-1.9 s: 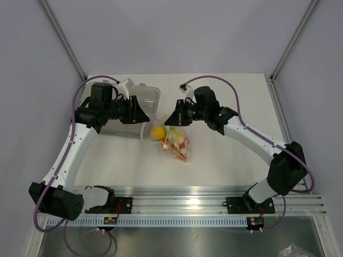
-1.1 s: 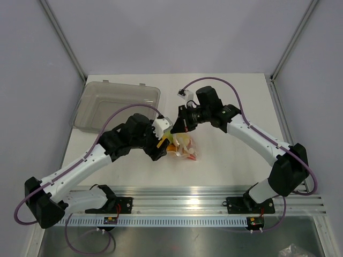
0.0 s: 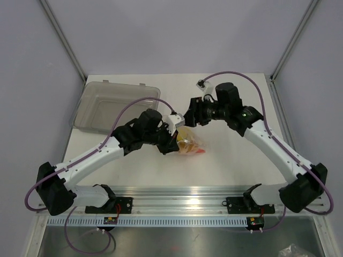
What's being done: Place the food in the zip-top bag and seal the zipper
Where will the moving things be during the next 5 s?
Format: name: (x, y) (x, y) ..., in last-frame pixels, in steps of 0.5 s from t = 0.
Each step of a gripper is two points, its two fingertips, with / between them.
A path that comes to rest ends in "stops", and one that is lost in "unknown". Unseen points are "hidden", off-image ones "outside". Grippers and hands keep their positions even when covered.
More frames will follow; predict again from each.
clear zip-top bag of toy food: (187, 142) (182, 142) (177, 141) (177, 142) (177, 143) (176, 144) (174, 146) (175, 147) (175, 148) (176, 148) (180, 147)
robot's left gripper: (179, 149)/(179, 149) (184, 140)/(184, 140) (185, 141)/(185, 141) (185, 143)/(185, 143) (178, 142)/(181, 149) (181, 121)/(185, 130) (183, 125)/(185, 128) (185, 129)/(185, 129) (186, 132)/(186, 132) (186, 130)/(186, 131) (182, 137)/(182, 137)
robot's right gripper: (179, 122)/(187, 120) (199, 143)/(206, 135) (188, 141)/(192, 131) (185, 139)/(186, 134) (185, 134)/(185, 134) (185, 133)/(185, 133) (185, 133)/(185, 133) (185, 133)/(185, 133) (185, 133)/(185, 131) (189, 126)/(189, 126) (193, 118)/(193, 118)

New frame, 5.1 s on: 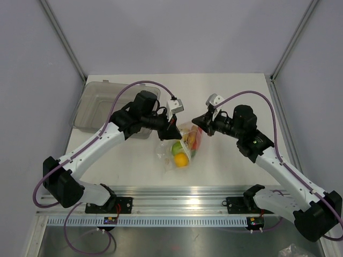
clear zip-top bag of toy food: (181, 147) (176, 148) (174, 150) (173, 150) (172, 148) (171, 146) (171, 146) (171, 145) (175, 142) (187, 134) (198, 129)
robot's left gripper: (182, 137)/(182, 137) (177, 131)/(177, 131) (174, 131)/(174, 131) (174, 132)/(174, 132) (175, 128)/(175, 133) (175, 125)/(177, 131) (175, 124)/(175, 125) (175, 125)/(176, 126) (176, 125)/(176, 125) (172, 131)/(173, 131) (166, 140)/(167, 141)
robot's right gripper: (193, 120)/(193, 120) (189, 131)/(191, 118) (181, 137)/(180, 124) (175, 134)/(175, 132) (174, 128)/(174, 128) (174, 128)/(174, 128) (174, 128)/(174, 128) (174, 128)/(174, 128) (177, 123)/(177, 123) (193, 110)/(193, 110) (213, 103)/(213, 103)

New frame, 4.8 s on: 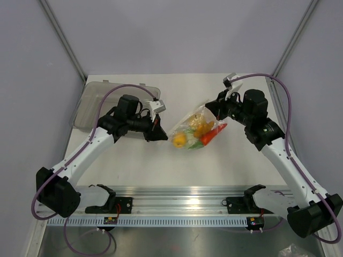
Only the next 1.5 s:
clear zip-top bag of toy food: (197, 128) (201, 127) (202, 113) (197, 116)
robot's left gripper: (168, 137)/(168, 137) (167, 141)/(167, 141) (179, 107)/(180, 109) (154, 112)/(169, 121)
robot's right gripper: (207, 104)/(207, 104) (216, 108)/(216, 108) (222, 88)/(229, 88) (235, 110)/(255, 116)

